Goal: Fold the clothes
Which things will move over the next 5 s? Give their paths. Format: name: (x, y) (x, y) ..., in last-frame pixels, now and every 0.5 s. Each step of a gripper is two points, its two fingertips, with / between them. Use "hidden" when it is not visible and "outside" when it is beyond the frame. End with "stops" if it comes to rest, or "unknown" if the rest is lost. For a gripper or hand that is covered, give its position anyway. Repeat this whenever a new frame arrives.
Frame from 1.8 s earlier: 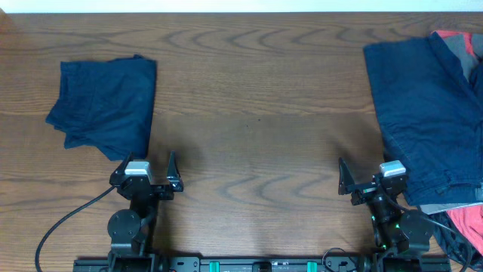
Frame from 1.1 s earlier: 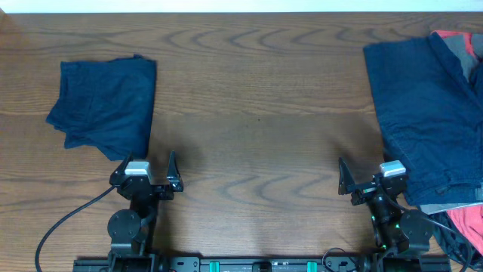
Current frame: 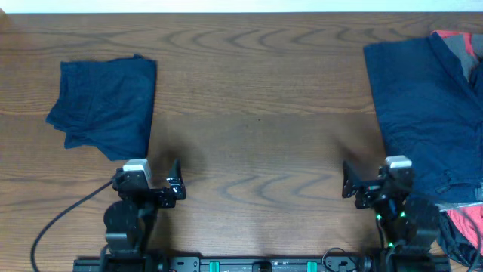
navy blue shorts: (436, 117) (436, 117) (436, 117) (436, 117) (435, 113) (427, 117) (380, 123) (347, 126) (346, 125) (346, 125) (330, 122)
robot's left gripper: (140, 164)/(177, 161) (139, 177)/(177, 169) (143, 182)/(180, 174) (143, 182)/(180, 174) (143, 182)/(180, 174) (143, 182)/(180, 174) (143, 182)/(180, 174) (144, 184)/(179, 170) (177, 169)/(205, 153) (222, 151)/(250, 144) (245, 146)/(246, 146)
robot's right gripper: (346, 161)/(385, 158) (352, 152)/(390, 155) (385, 165)/(416, 172) (407, 176)/(419, 180) (407, 171)/(407, 171) (384, 146)/(384, 146) (289, 129)/(289, 129) (265, 143)/(289, 136) (347, 139)/(383, 151) (368, 147)/(404, 165) (371, 148)/(407, 166)

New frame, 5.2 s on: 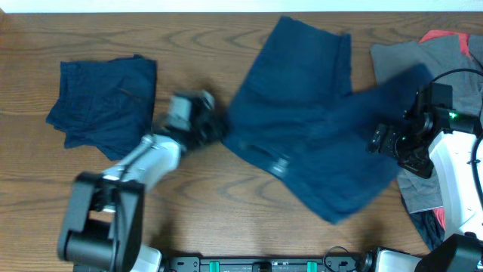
navy blue shorts: (322, 121) (268, 110) (268, 110) (268, 110) (250, 105) (248, 107) (248, 107) (248, 107) (249, 115) (254, 137) (262, 140)
folded navy garment: (106, 104) (106, 104) (106, 104) (106, 104) (106, 104) (106, 104) (106, 104) (106, 104) (105, 106) (101, 117) (100, 119)
robot's left gripper: (223, 124)/(223, 123) (173, 140)/(199, 119) (214, 197)/(244, 181) (235, 197)/(243, 191) (179, 186)/(190, 173) (187, 188)/(202, 174) (189, 178)/(193, 174) (190, 179)/(191, 178) (190, 193)/(191, 192) (186, 212)/(187, 212) (176, 181)/(177, 181)
robot's right gripper: (371, 149)/(408, 167) (371, 149)/(408, 167) (371, 149)/(408, 167) (371, 149)/(408, 167) (369, 150)/(406, 168) (340, 161)/(369, 182) (326, 163)/(348, 186) (340, 170)/(340, 170) (350, 177)/(350, 177) (390, 160)/(390, 160) (407, 107)/(407, 107)

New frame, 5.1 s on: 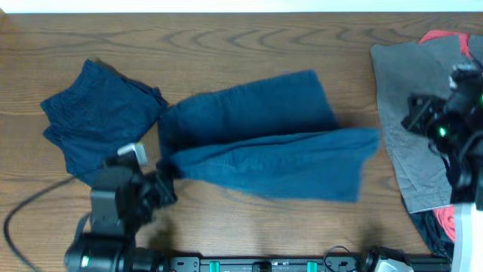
navy blue shorts: (264, 140) (259, 150) (257, 154) (257, 154) (257, 154) (259, 135) (260, 122) (260, 114) (257, 115) (253, 116) (254, 118)
robot's left gripper: (169, 168)/(170, 167) (173, 151)/(174, 150) (173, 158)/(174, 158) (173, 161)/(174, 160) (173, 161)/(174, 160) (172, 157)/(172, 157) (170, 131)/(171, 131) (173, 124)/(176, 122) (153, 115)/(170, 99) (177, 132)/(189, 124) (187, 150)/(199, 143)
robot's right gripper: (409, 93)/(409, 93) (359, 112)/(366, 114) (320, 135)/(333, 141) (323, 136)/(335, 142) (320, 143)/(320, 143) (344, 103)/(344, 103) (342, 63)/(342, 63) (320, 47)/(320, 47) (308, 64)/(320, 66) (286, 113)/(288, 112) (300, 126)/(301, 126)

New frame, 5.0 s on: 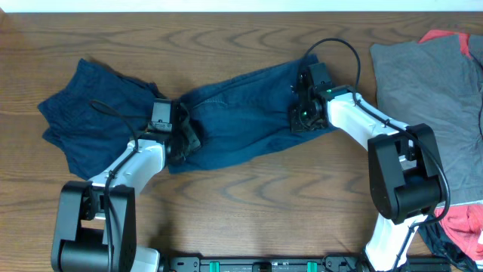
navy blue shorts: (253, 116) (268, 136) (272, 141) (269, 141) (267, 141) (266, 141) (268, 142) (257, 152) (236, 151) (230, 146) (232, 138)
robot's left gripper: (187, 148)/(198, 141) (198, 192)/(207, 186) (189, 157)/(204, 150) (183, 155)/(197, 146) (177, 166)/(198, 146) (168, 182)/(195, 160) (196, 166)/(197, 165) (181, 168)/(182, 167) (176, 148)/(177, 148) (177, 129)/(177, 129) (177, 122)/(178, 121)
robot's right gripper: (298, 126)/(299, 126) (328, 141)/(328, 141) (331, 128)/(332, 128) (330, 129)/(331, 129) (330, 129)/(331, 129) (330, 131)/(332, 131) (330, 137)/(331, 137) (302, 133)/(302, 133) (242, 175)/(242, 175) (224, 184)/(225, 184) (292, 142)/(293, 142)

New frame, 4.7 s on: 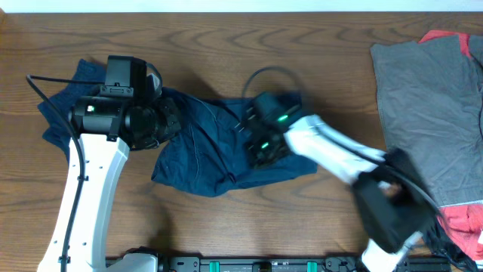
navy blue shorts: (230, 143) (234, 133) (249, 125) (258, 132) (267, 135) (269, 136) (275, 144) (281, 138) (281, 138) (222, 111) (163, 84)
robot's left gripper: (177, 126)/(178, 126) (182, 114)/(183, 113) (230, 92)/(231, 92) (258, 104)/(272, 96) (226, 83)/(245, 75) (223, 123)/(241, 117) (223, 173)/(241, 168) (224, 105)/(259, 103) (236, 105)/(265, 111) (261, 121)/(262, 121) (182, 74)/(183, 74)
robot's right gripper: (255, 159)/(256, 159) (301, 149)/(302, 149) (294, 154)/(294, 154) (294, 160)/(294, 160) (320, 119)/(320, 119) (284, 162)/(284, 162) (311, 152)/(313, 153) (321, 135)/(327, 135) (319, 141)/(328, 142) (321, 145)/(329, 146) (344, 132)/(357, 135)

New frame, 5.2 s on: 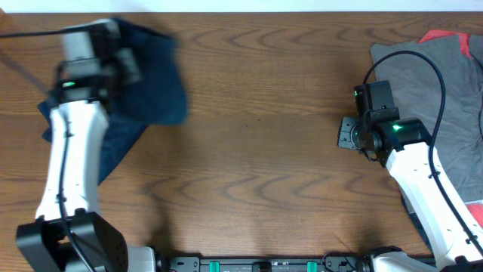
navy blue shorts: (140, 73) (108, 98) (101, 104) stops
folded navy garment: (99, 119) (83, 126) stops
robot's left gripper: (118, 63)/(119, 63) (50, 101)/(59, 91) (61, 111)/(83, 82) (165, 129)/(199, 120) (173, 163)/(211, 159) (142, 170)/(184, 171) (132, 178)/(175, 179) (132, 187)/(174, 188) stops
robot's right gripper: (346, 133)/(360, 136) (346, 136)/(361, 138) (341, 135)/(363, 139) (330, 148)/(366, 158) (336, 150)/(374, 160) (354, 166)/(395, 170) (355, 186)/(396, 191) (359, 187)/(401, 192) (347, 153)/(390, 149) (339, 155)/(380, 149) (339, 155)/(380, 149)

